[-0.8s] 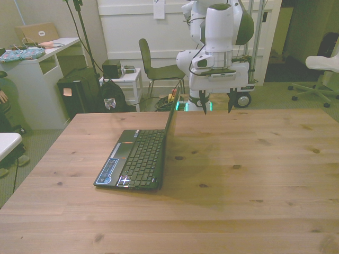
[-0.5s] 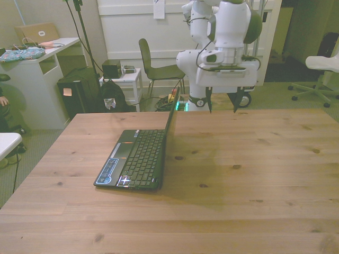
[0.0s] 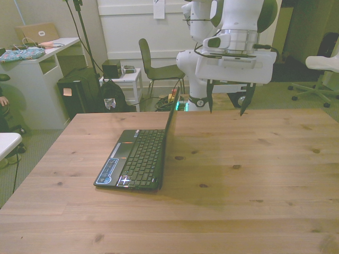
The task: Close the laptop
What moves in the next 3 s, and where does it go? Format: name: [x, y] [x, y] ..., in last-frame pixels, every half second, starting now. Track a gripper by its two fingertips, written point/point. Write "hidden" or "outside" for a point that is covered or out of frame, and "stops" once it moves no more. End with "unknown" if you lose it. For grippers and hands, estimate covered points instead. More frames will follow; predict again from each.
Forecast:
black laptop: [142, 153] [142, 153] [142, 153] [142, 153] [140, 152] [136, 154] [135, 159]
robot gripper: [211, 113]/[240, 116] [202, 115]/[226, 118] [194, 117]/[211, 120] [184, 119]/[194, 121] [160, 118]/[163, 119] [131, 123]/[134, 123] [126, 130]/[128, 131]

